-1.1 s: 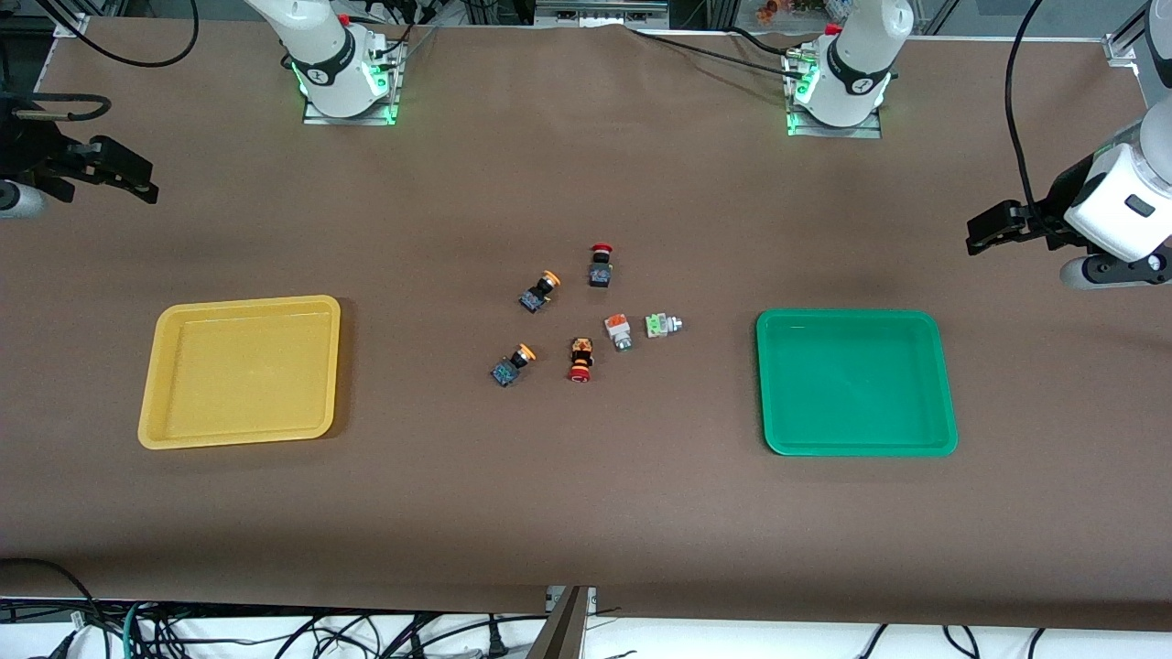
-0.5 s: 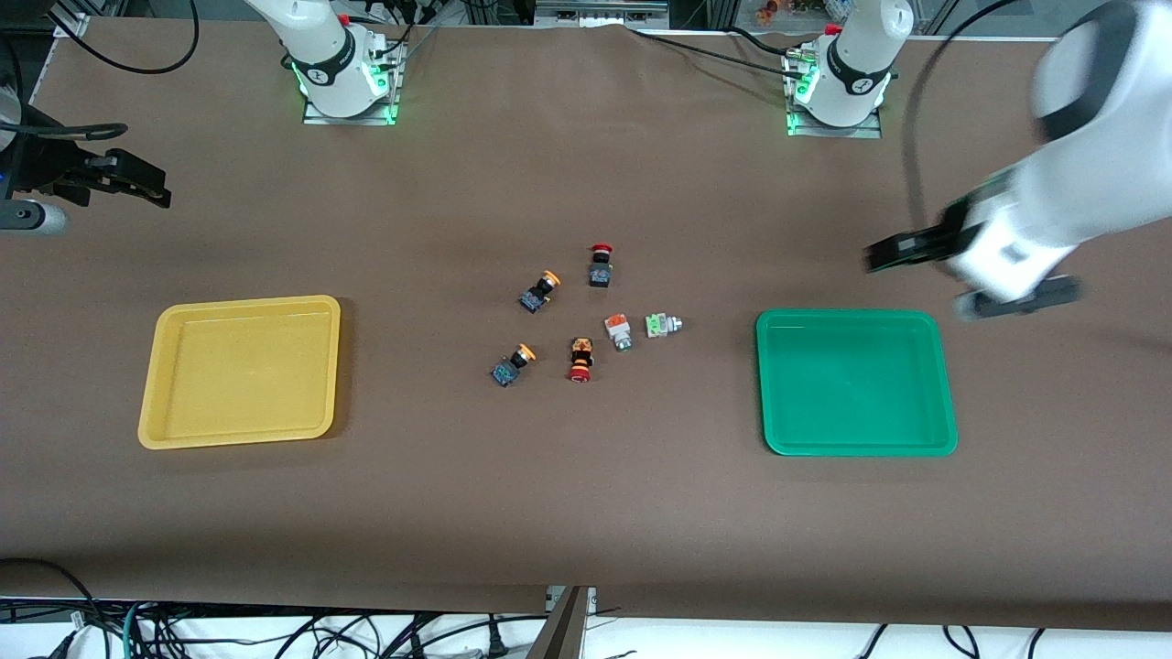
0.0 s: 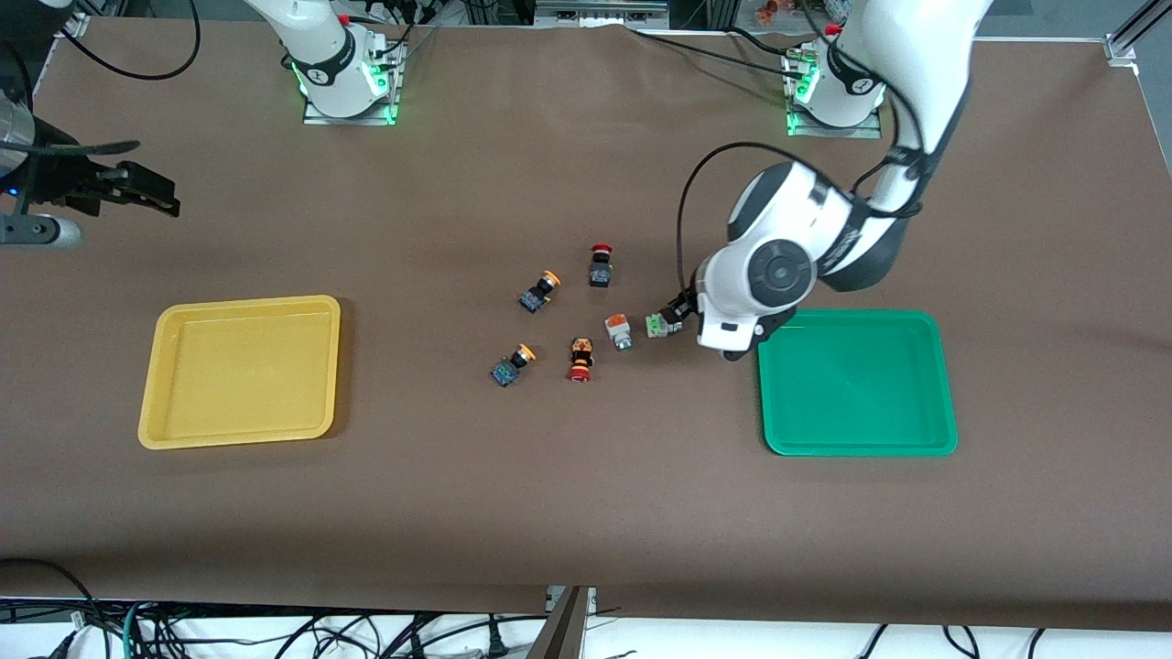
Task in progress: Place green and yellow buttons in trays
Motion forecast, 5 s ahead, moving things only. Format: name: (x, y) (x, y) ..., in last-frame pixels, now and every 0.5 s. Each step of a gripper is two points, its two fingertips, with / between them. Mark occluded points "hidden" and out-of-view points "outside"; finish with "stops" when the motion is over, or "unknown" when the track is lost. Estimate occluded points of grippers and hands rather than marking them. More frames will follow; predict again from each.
white button with green block: (663, 326) hidden hidden hidden hidden hidden hidden (798, 373) (798, 373) hidden hidden
yellow-capped black button: (513, 364) (513, 364) (513, 364) (513, 364) (513, 364) (513, 364) (457, 369) (324, 367) (273, 364) stops
robot's left gripper: (672, 306)/(714, 274) (654, 334)/(683, 297) (657, 343)/(684, 306) (653, 325)/(668, 309) (706, 336)/(726, 326) (780, 368)/(803, 364) (746, 370)/(793, 357) (639, 348)/(681, 324) (612, 346)/(652, 321) (599, 339)/(636, 317) (613, 343)/(630, 333)
robot's right gripper: (100, 210)/(173, 211) (150, 252)/(218, 249) (293, 323)/(352, 330) (421, 352)/(466, 375) (476, 355)/(513, 384) (499, 358)/(530, 382) (469, 375)/(486, 385) (301, 370)/(323, 373) (247, 364)/(281, 364) (360, 346)/(410, 355) (477, 307)/(521, 326)

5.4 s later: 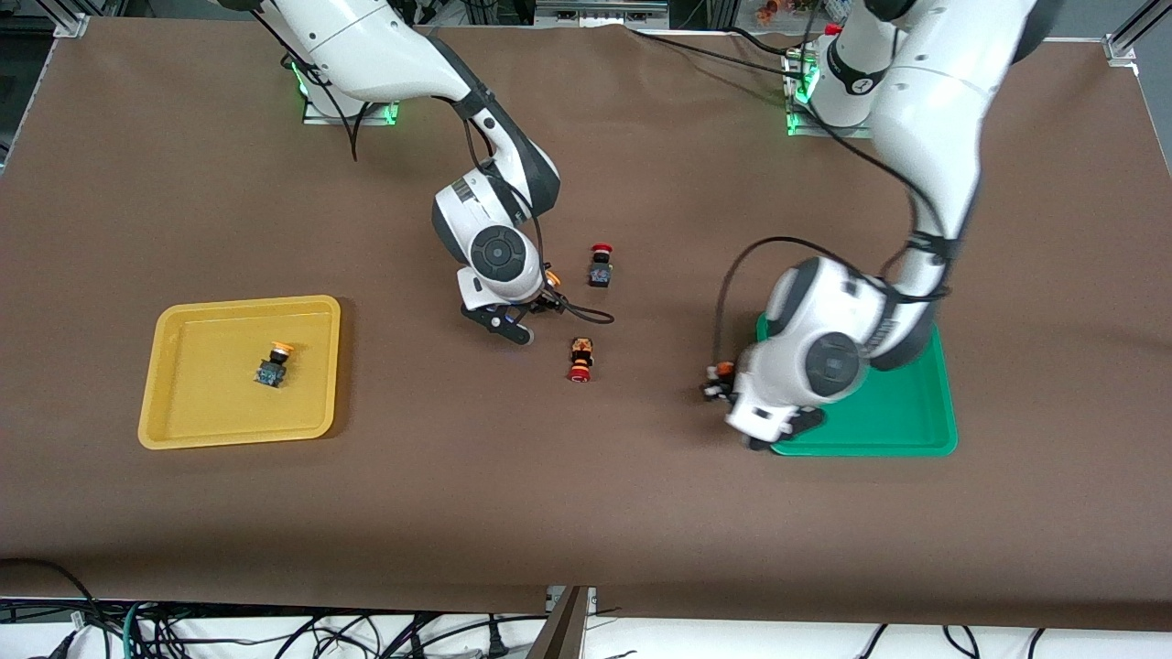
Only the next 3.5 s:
white button with orange block: (721, 379) hidden hidden (872, 384) stops
yellow-capped black button: (538, 291) (449, 310) (340, 332) (232, 355) (227, 364) stops
robot's left gripper: (710, 385)/(730, 377) (845, 394)/(872, 392) (875, 368)/(934, 370) (948, 278)/(1024, 288) (975, 232)/(1053, 233) (995, 222)/(1072, 218) (1011, 220)/(1085, 215) (1013, 220)/(1088, 215)
robot's right gripper: (511, 283)/(551, 303) (506, 300)/(524, 308) (289, 341)/(312, 342) (216, 356)/(237, 353) (207, 367)/(244, 361) (195, 369)/(249, 360) (189, 340)/(248, 336) (161, 249)/(230, 243)

